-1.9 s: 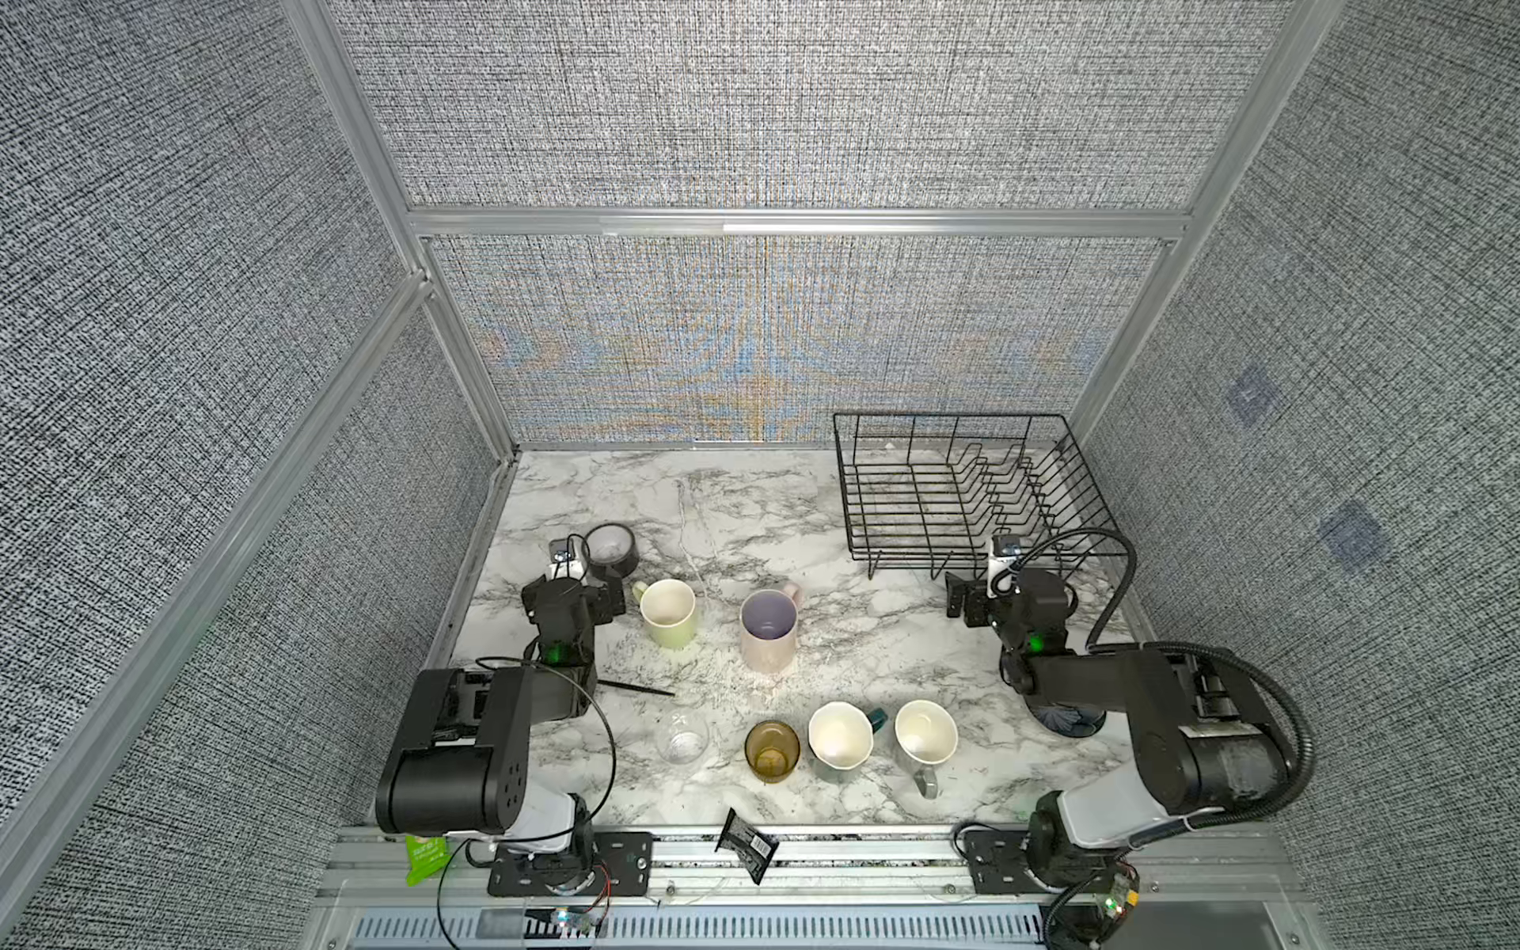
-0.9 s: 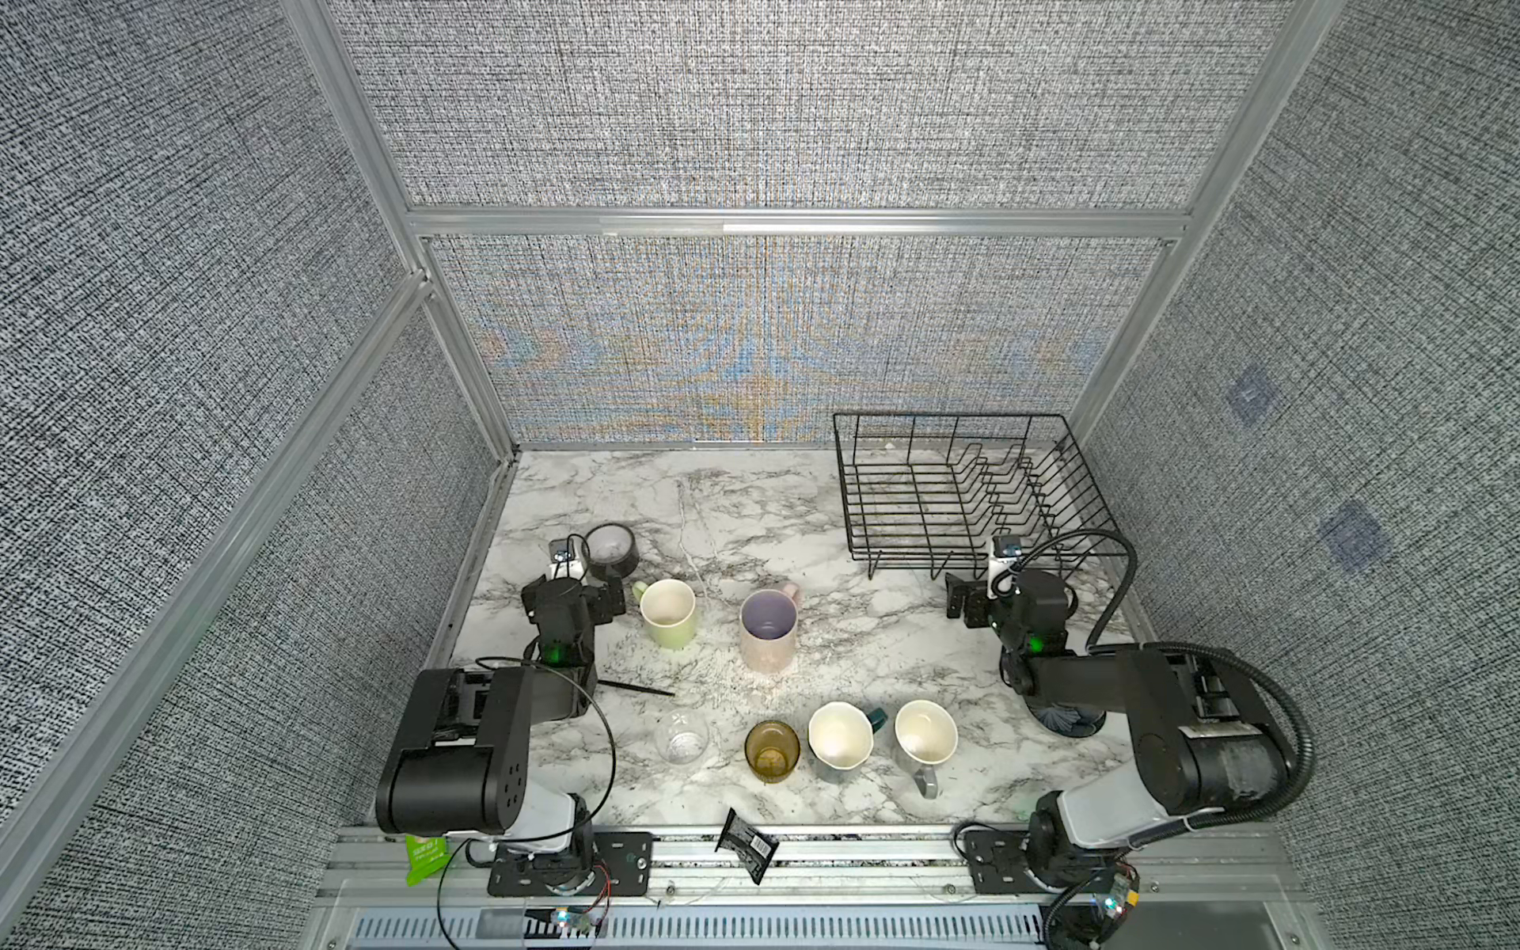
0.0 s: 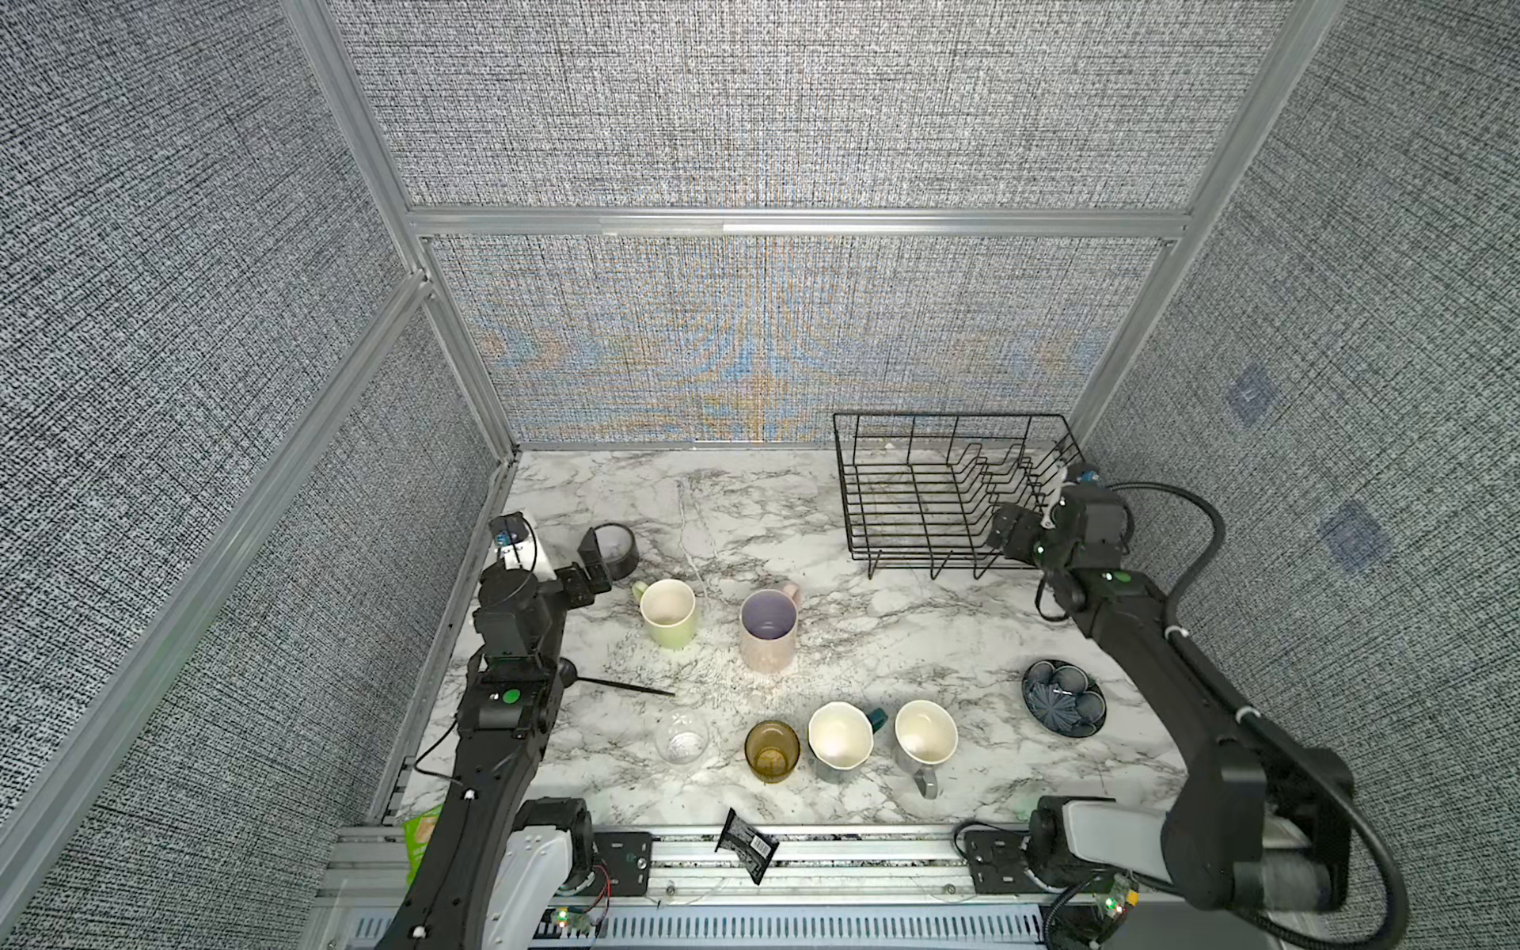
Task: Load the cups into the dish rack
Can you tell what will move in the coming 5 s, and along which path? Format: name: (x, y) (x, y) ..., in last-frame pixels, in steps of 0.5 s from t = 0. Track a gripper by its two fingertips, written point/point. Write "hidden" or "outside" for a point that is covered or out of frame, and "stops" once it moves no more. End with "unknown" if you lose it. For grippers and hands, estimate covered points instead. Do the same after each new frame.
black wire dish rack: (969, 494) (969, 494) (969, 494) (962, 494) (927, 508) (907, 516) stops
robot's left gripper: (522, 549)/(590, 533) (556, 560)/(612, 532) (599, 576)/(650, 556) (610, 593)/(662, 572) (631, 593)/(683, 574) (631, 603)/(685, 584) (632, 625)/(685, 605) (688, 611)/(736, 604) (730, 616)/(774, 616) (727, 629)/(758, 628) (730, 640)/(747, 639)
robot's right gripper: (998, 514)/(1057, 534) (985, 489)/(1030, 493) (975, 510)/(1012, 512) (971, 526)/(995, 526) (940, 542)/(958, 536) (928, 553)/(945, 544) (929, 539)/(956, 525) (932, 520)/(966, 512) (947, 527)/(985, 523) stops

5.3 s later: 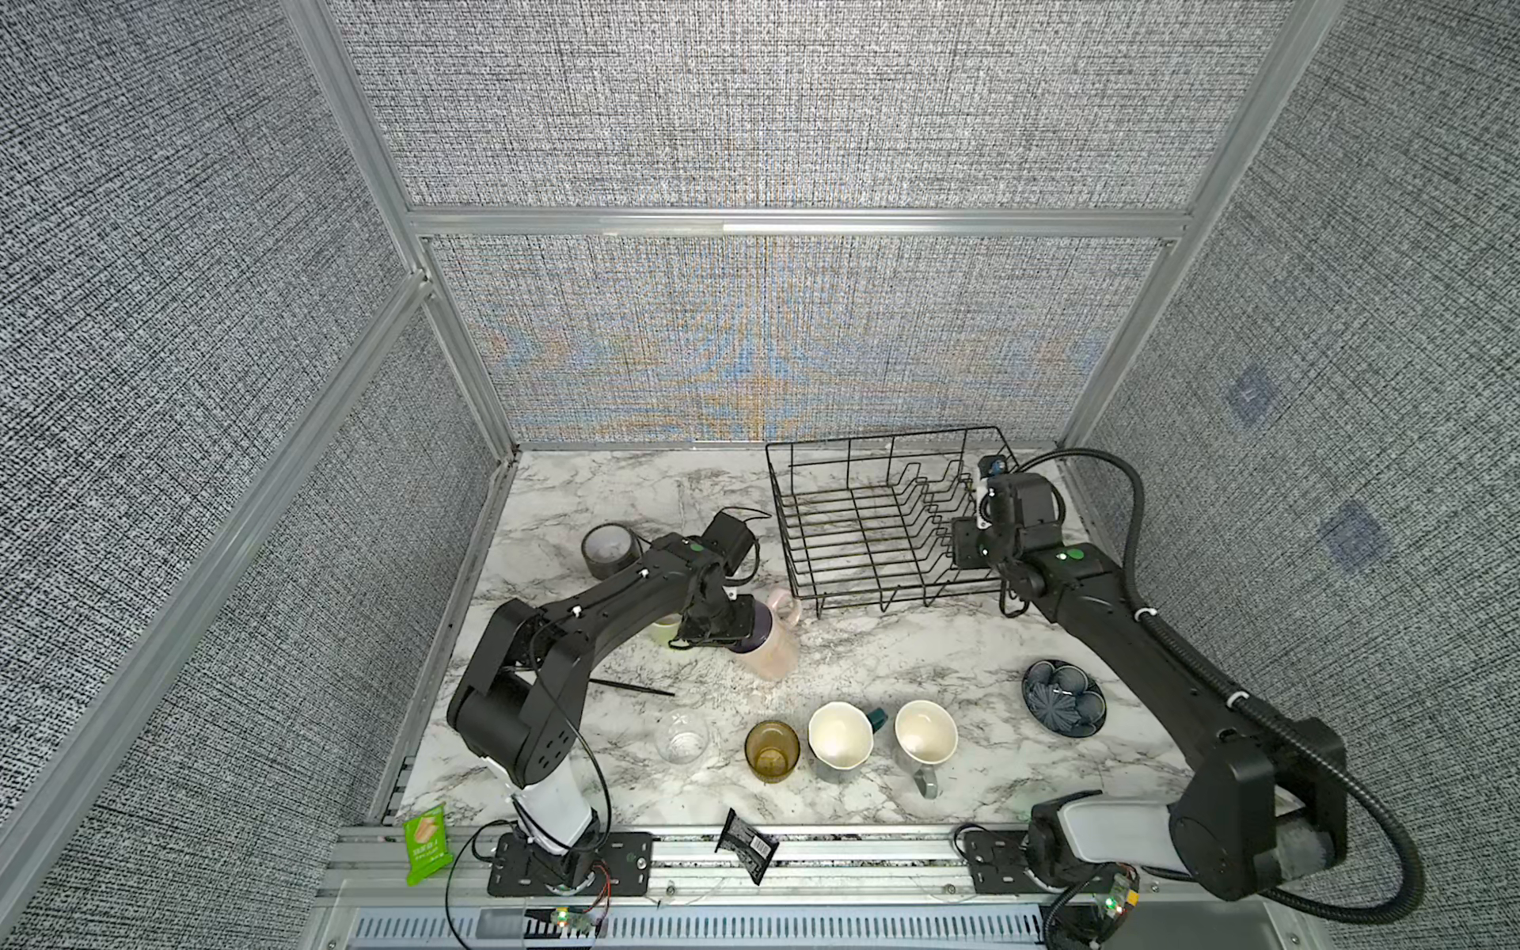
pink mug: (762, 636) (762, 617) (770, 597) (818, 568) (827, 553) (833, 560) (845, 588) (854, 586) (862, 577) (853, 570) (884, 513)
robot's left gripper: (733, 644)/(740, 644) (730, 627)/(736, 627) (730, 607)/(736, 608) (810, 571)/(814, 571) (815, 561)/(818, 561) (823, 574)/(826, 574) (843, 599)/(845, 600) (860, 599)/(861, 600) (868, 594)/(869, 594) (854, 580)/(862, 577) (796, 540)/(807, 533)
robot's right gripper: (956, 530)/(995, 527) (938, 534)/(976, 531) (865, 564)/(884, 554) (854, 582)/(859, 562) (842, 572)/(851, 540) (854, 598)/(867, 551) (866, 635)/(865, 574) (862, 638)/(852, 582) (847, 618)/(845, 573) (846, 594)/(850, 561) (876, 518)/(903, 508)

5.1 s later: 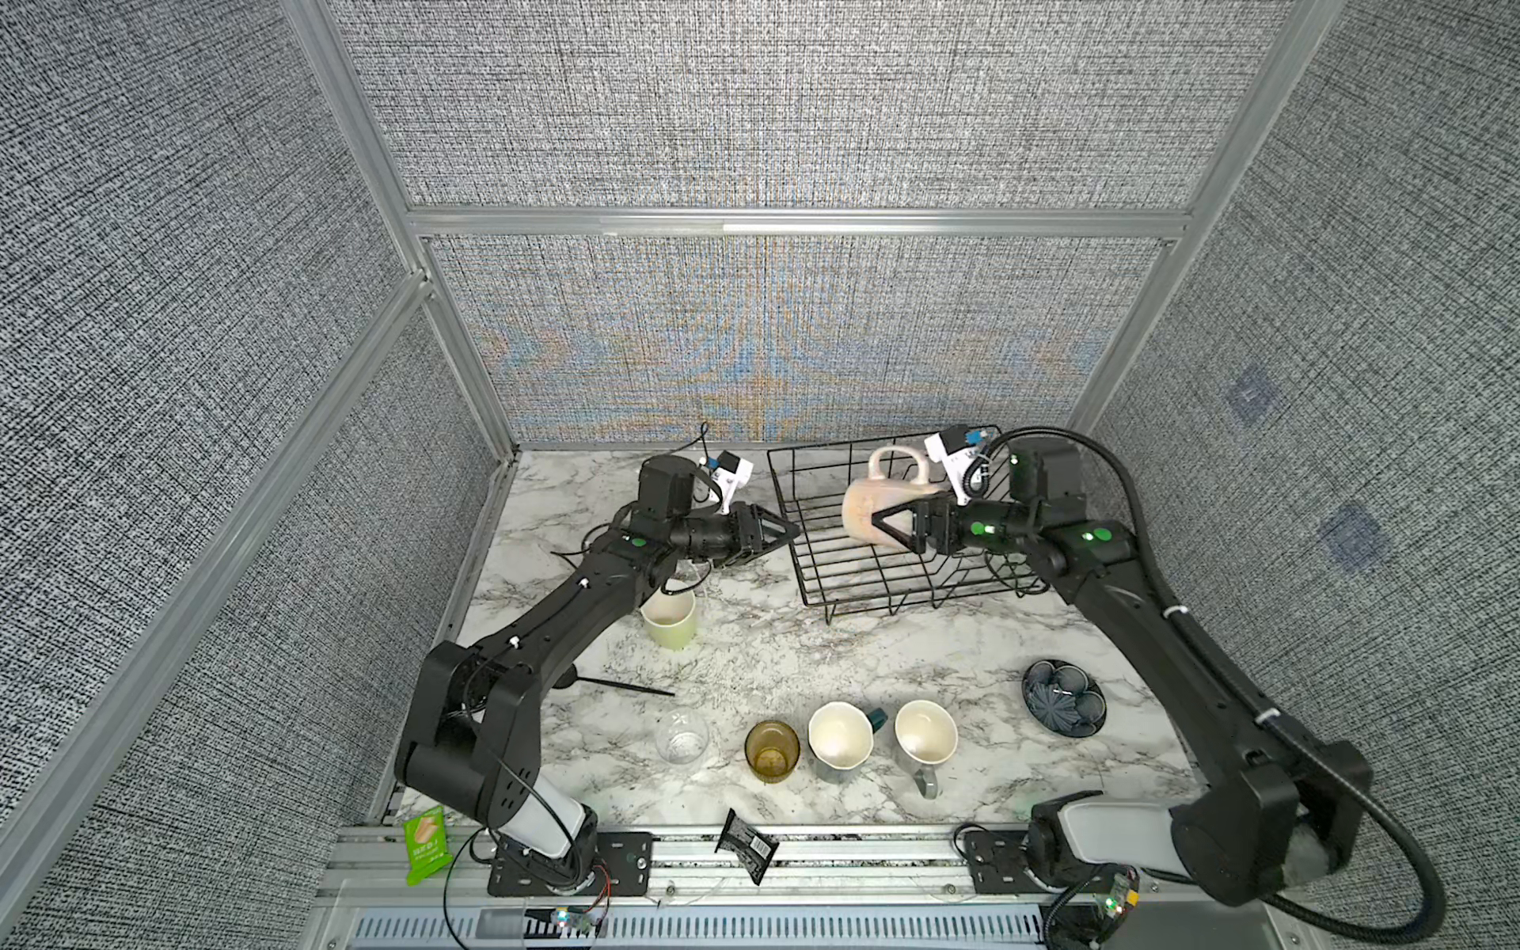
pink mug: (888, 506) (906, 509) (919, 520) (920, 525) (908, 528) (909, 559) (915, 579) stops
robot's left gripper: (788, 539)/(800, 532) (784, 557)/(806, 553) (781, 573)/(803, 572) (787, 590)/(808, 590) (792, 620)/(811, 620) (797, 636)/(818, 636) (759, 607)/(784, 607) (679, 596)/(719, 595) (608, 605)/(672, 593) (598, 613)/(661, 597) (596, 617)/(657, 598)
robot's right gripper: (875, 517)/(906, 508) (890, 516)/(935, 507) (903, 537)/(950, 526) (899, 522)/(947, 509) (888, 534)/(933, 521) (877, 567)/(920, 549) (896, 591)/(941, 571) stops

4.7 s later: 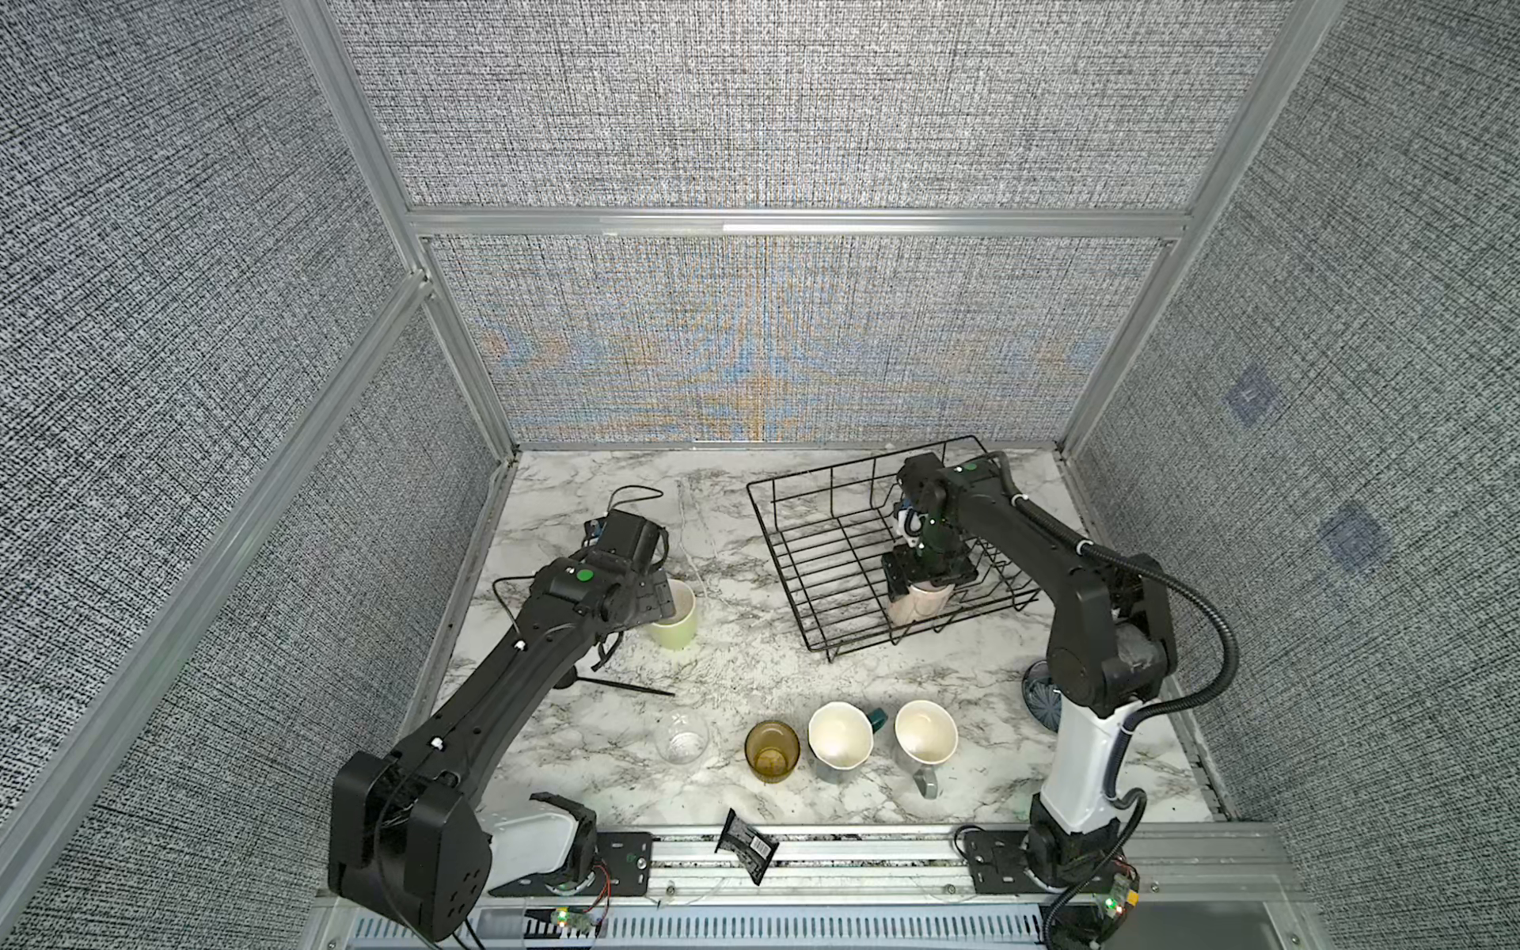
light green mug: (667, 613) (667, 613) (667, 613) (667, 613) (667, 613) (665, 613) (710, 553) (752, 532) (789, 513) stops
robot's left gripper: (593, 617)/(655, 599) (597, 616)/(658, 597) (587, 626)/(649, 603) (592, 626)/(651, 601) (620, 633)/(657, 617) (645, 628)/(651, 625) (690, 561)/(695, 560) (758, 511)/(761, 510) (783, 515)/(786, 514) stops
robot's right gripper: (895, 597)/(942, 588) (891, 584)/(935, 577) (888, 588)/(942, 576) (896, 571)/(954, 558) (910, 547)/(969, 534) (906, 532)/(965, 523) (877, 519)/(919, 507) (853, 499)/(851, 512) (814, 492)/(800, 521) (788, 502)/(780, 533) (780, 508)/(774, 538)

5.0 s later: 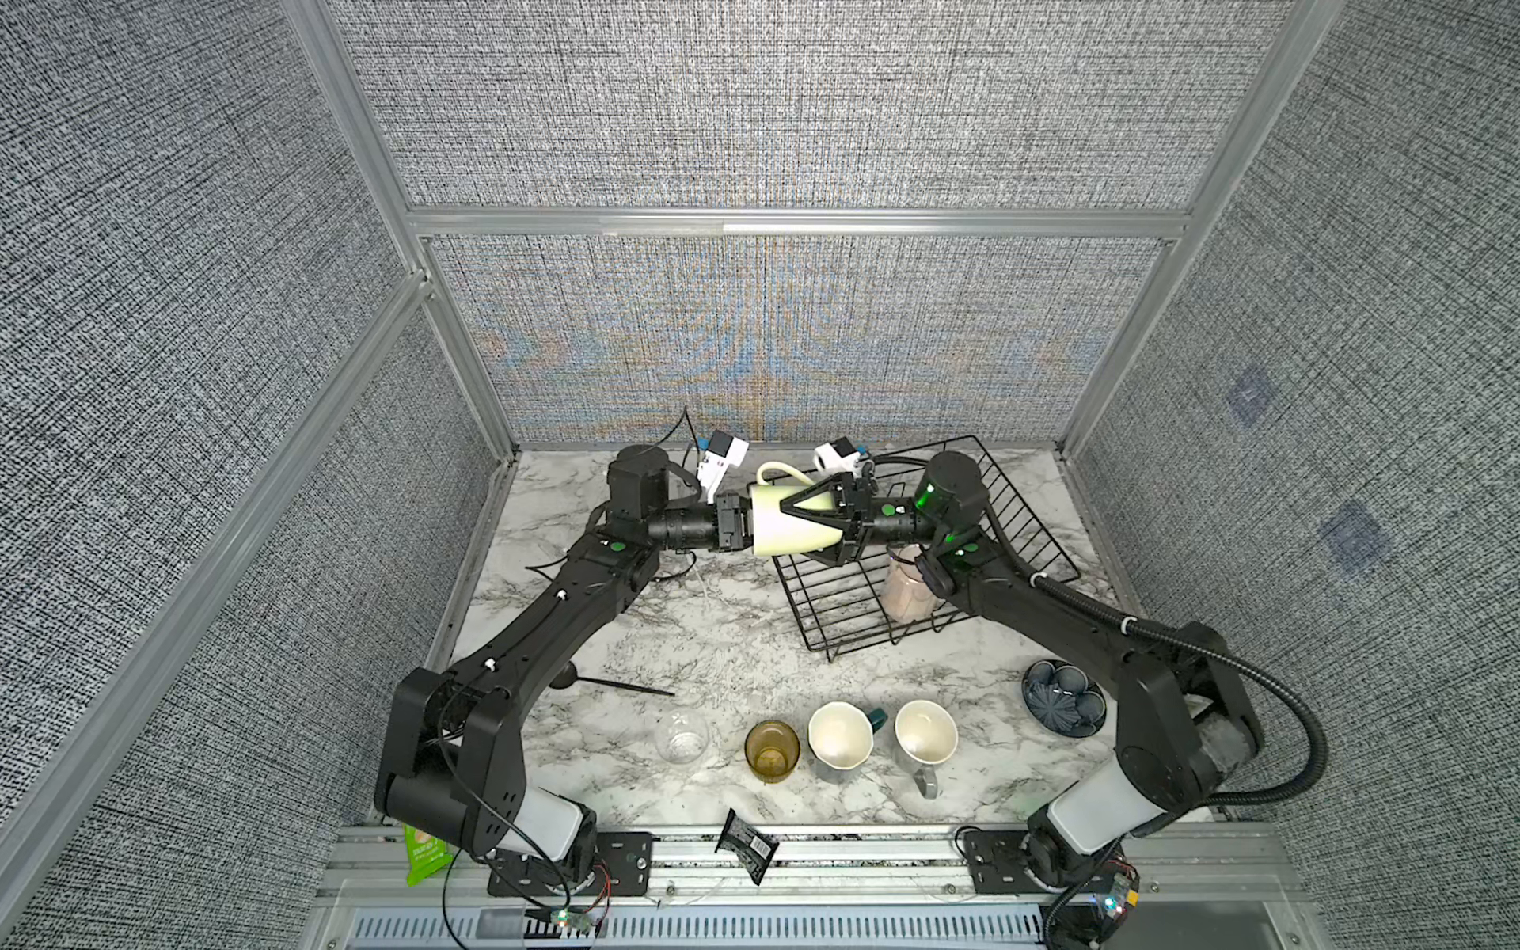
light green mug: (796, 515) (817, 503) (848, 506) (868, 522) stops
clear glass cup: (684, 741) (684, 741) (684, 741) (684, 741) (684, 741) (684, 741) (684, 741) (684, 741) (684, 741) (679, 739) (686, 710)
robot's left gripper: (791, 522)/(793, 521) (757, 532)/(771, 530) (703, 559)/(727, 555) (679, 576)/(707, 572) (679, 581)/(706, 578) (673, 594)/(701, 589) (661, 600)/(691, 593) (656, 648)/(689, 638) (651, 700)/(687, 690) (641, 742)/(671, 730) (672, 701)/(675, 699)
robot's right gripper: (780, 508)/(774, 538) (807, 496)/(802, 522) (833, 504)/(863, 514) (847, 524)/(890, 525) (861, 532)/(902, 522) (857, 524)/(892, 512) (854, 525)/(899, 508) (861, 504)/(911, 488) (885, 481)/(943, 467) (895, 468)/(956, 457) (898, 476)/(958, 462)

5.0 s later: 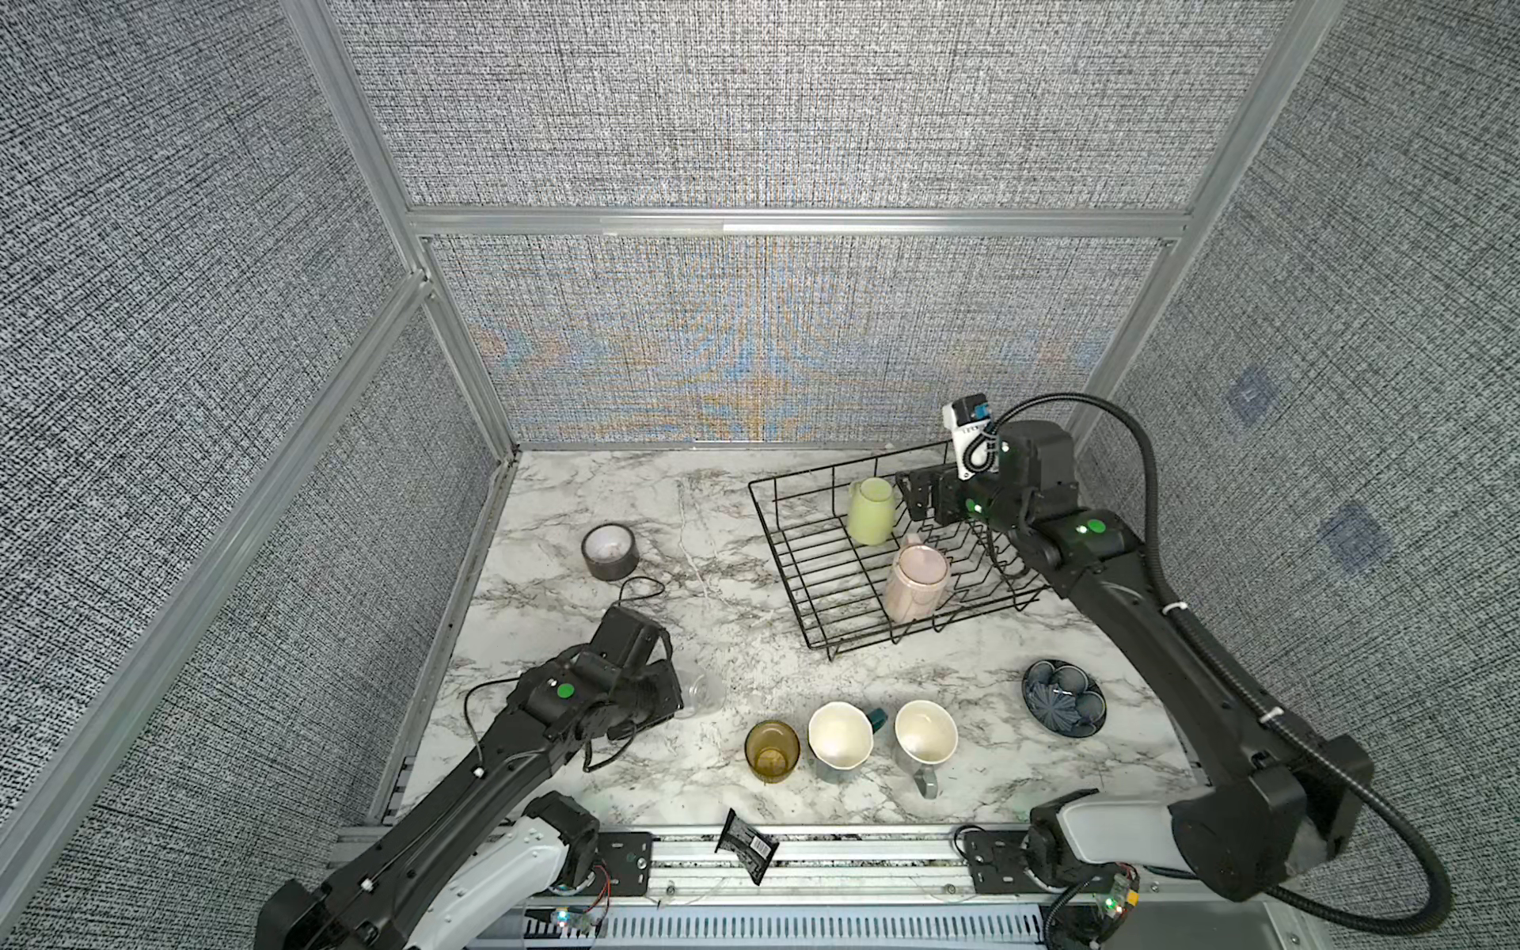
clear glass cup: (686, 710) (748, 609) (815, 551) (827, 530) (831, 521) (847, 491) (886, 509) (895, 518) (902, 526) stops
robot's left gripper: (672, 701)/(675, 699) (733, 604)/(736, 603) (800, 548)/(802, 548) (820, 530)/(822, 530) (818, 525)/(827, 523) (753, 550)/(775, 545) (644, 591)/(687, 575) (611, 608)/(673, 583) (618, 604)/(679, 583) (624, 604)/(684, 583) (632, 611)/(692, 591)
robot's right gripper: (898, 476)/(958, 462) (851, 514)/(881, 486) (852, 534)/(852, 539) (839, 525)/(825, 542) (837, 513)/(821, 529) (843, 483)/(849, 490) (874, 520)/(907, 520) (882, 530)/(918, 522) (880, 538)/(917, 529) stops

